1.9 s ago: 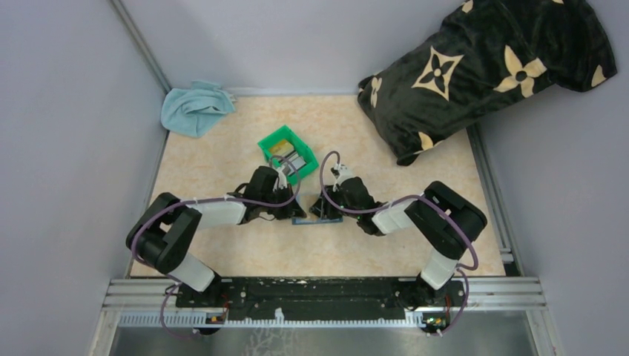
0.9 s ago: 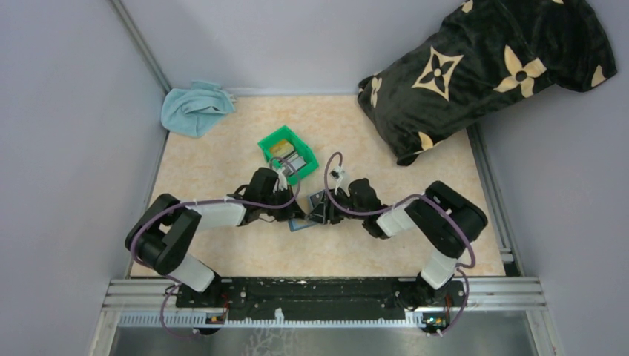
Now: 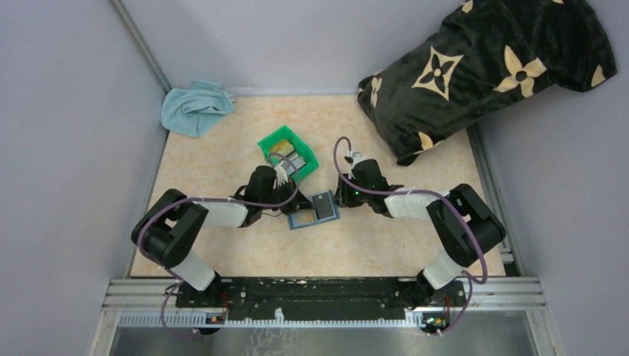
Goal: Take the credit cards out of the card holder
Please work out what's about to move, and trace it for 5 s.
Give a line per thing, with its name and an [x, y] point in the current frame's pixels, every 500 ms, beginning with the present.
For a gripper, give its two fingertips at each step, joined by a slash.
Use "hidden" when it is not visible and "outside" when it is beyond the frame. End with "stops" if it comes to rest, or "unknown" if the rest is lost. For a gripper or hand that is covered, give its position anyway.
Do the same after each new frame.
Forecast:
blue card holder: [313, 210] [313, 210] [312, 210] [309, 210] [307, 211] [306, 211] [301, 212] [296, 214] stops
black credit card: [323, 206] [323, 206] [322, 206] [319, 206] [317, 206] [316, 206] [312, 207] [306, 210] [303, 212] [299, 213] [294, 213]
robot's left gripper: [315, 207]/[315, 207] [311, 213]/[321, 209] [313, 211]/[323, 206] [313, 211]/[322, 206] [311, 211]/[320, 206] [310, 211]/[317, 205] [311, 210]/[318, 205] [314, 211]/[315, 210] [309, 213]/[313, 209] [303, 215]/[306, 212] [298, 216]/[299, 215]
robot's right gripper: [333, 201]/[339, 200] [333, 205]/[339, 204] [329, 208]/[335, 207] [332, 207]/[332, 207] [328, 206]/[328, 206] [325, 204]/[325, 204] [319, 211]/[319, 211] stops

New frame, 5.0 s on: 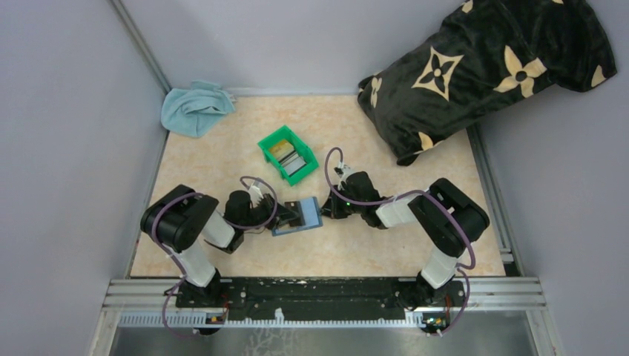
black credit card: [294, 213] [289, 211] [295, 211] [302, 210] [307, 207] [310, 200] [312, 197] [313, 197] [313, 196] [297, 161] [284, 142]
robot's left gripper: [298, 216]/[299, 215] [293, 214]/[293, 214] [297, 207]/[297, 207] [303, 212]/[303, 212] [312, 215]/[312, 215] [311, 209]/[311, 213] [308, 210]/[309, 212] [308, 208]/[308, 210] [306, 205]/[306, 205] [289, 156]/[289, 156] [285, 152]/[285, 152]
robot's right gripper: [320, 213]/[320, 213] [320, 212]/[320, 212] [323, 216]/[323, 216] [314, 200]/[318, 195] [315, 203]/[315, 203] [318, 196]/[318, 196] [319, 191]/[319, 191] [321, 192]/[321, 192] [322, 193]/[323, 192] [329, 193]/[336, 190] [331, 195]/[339, 192]

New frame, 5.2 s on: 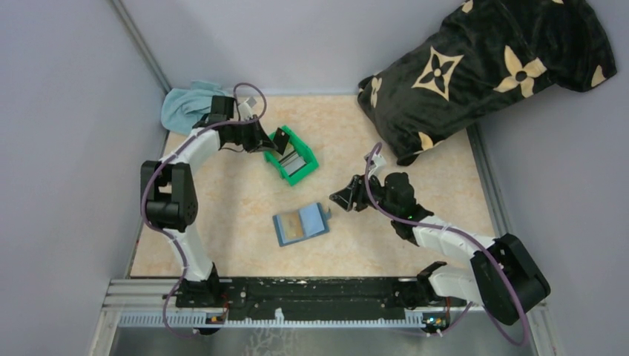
black credit card: [280, 141] [279, 149] stops
robot's left gripper: [277, 148]/[277, 148] [275, 155]/[275, 155] [268, 146]/[276, 143] [262, 130]/[269, 128] [264, 159]/[279, 160] [256, 160]/[272, 158] [254, 163]/[271, 161] [255, 164]/[272, 163] stops
robot's right gripper: [331, 196]/[339, 193] [331, 198]/[339, 196] [331, 199]/[339, 197] [328, 187]/[330, 186] [309, 163]/[310, 162] [300, 145]/[310, 141] [301, 143]/[306, 141] [303, 148]/[312, 144] [292, 140]/[300, 136] [294, 153]/[298, 151] [297, 152]/[299, 151]

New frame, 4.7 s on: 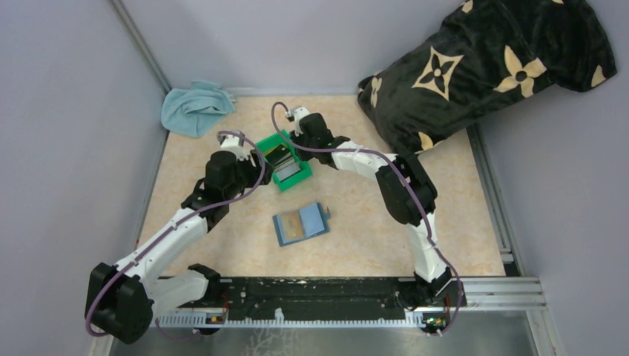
robot's left gripper: [256, 168]/[273, 166] [256, 167]/[273, 166] [256, 169]/[273, 167] [258, 172]/[274, 171] [277, 205]/[285, 205] [278, 217]/[285, 216] [282, 231]/[282, 231] [284, 231]/[284, 231] stops
robot's right gripper: [296, 153]/[298, 151] [299, 151]/[301, 150] [300, 150]/[303, 150] [297, 141]/[309, 137] [323, 182]/[325, 181] [300, 214]/[302, 212] [300, 217]/[300, 217] [304, 220]/[304, 220] stops

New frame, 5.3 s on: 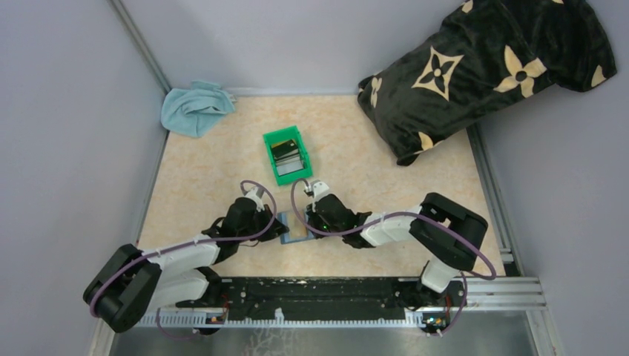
blue card holder: [306, 225] [306, 225] [307, 224] [309, 224] [316, 223] [322, 223] [328, 224] stops
robot's left gripper: [288, 229]/[288, 229] [289, 229]/[289, 229] [290, 225]/[290, 225] [294, 224]/[294, 224] [300, 223]/[300, 223] [307, 216]/[307, 216] [319, 216]/[319, 216] [331, 209]/[333, 209] [327, 213]/[332, 213] [310, 218]/[321, 218] [313, 220]/[324, 221]
robot's right gripper: [306, 226]/[306, 226] [310, 223]/[311, 222] [316, 221]/[316, 221] [315, 221]/[315, 221] [326, 216]/[326, 216] [335, 213]/[335, 213] [344, 208]/[344, 208] [348, 205]/[348, 205] [348, 206]/[348, 206] [338, 219]/[338, 219] [335, 218]/[335, 218]

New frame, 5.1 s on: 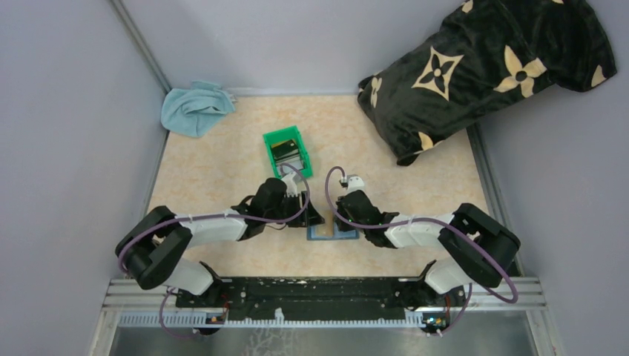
robot's left gripper: [314, 220]/[324, 221] [316, 222]/[326, 223] [315, 222]/[325, 222] [313, 224]/[323, 224] [315, 225]/[325, 225] [318, 225]/[327, 225] [323, 218]/[332, 219] [326, 216]/[336, 216] [332, 213]/[341, 213] [333, 211]/[342, 212] [312, 228]/[313, 228]
robot's right gripper: [335, 218]/[335, 218] [335, 218]/[335, 218] [334, 218]/[334, 218] [333, 217]/[333, 217] [333, 217]/[333, 217] [334, 217]/[334, 217] [334, 216]/[334, 216] [335, 220]/[335, 220] [352, 206]/[352, 206] [357, 206]/[357, 206] [337, 222]/[337, 222]

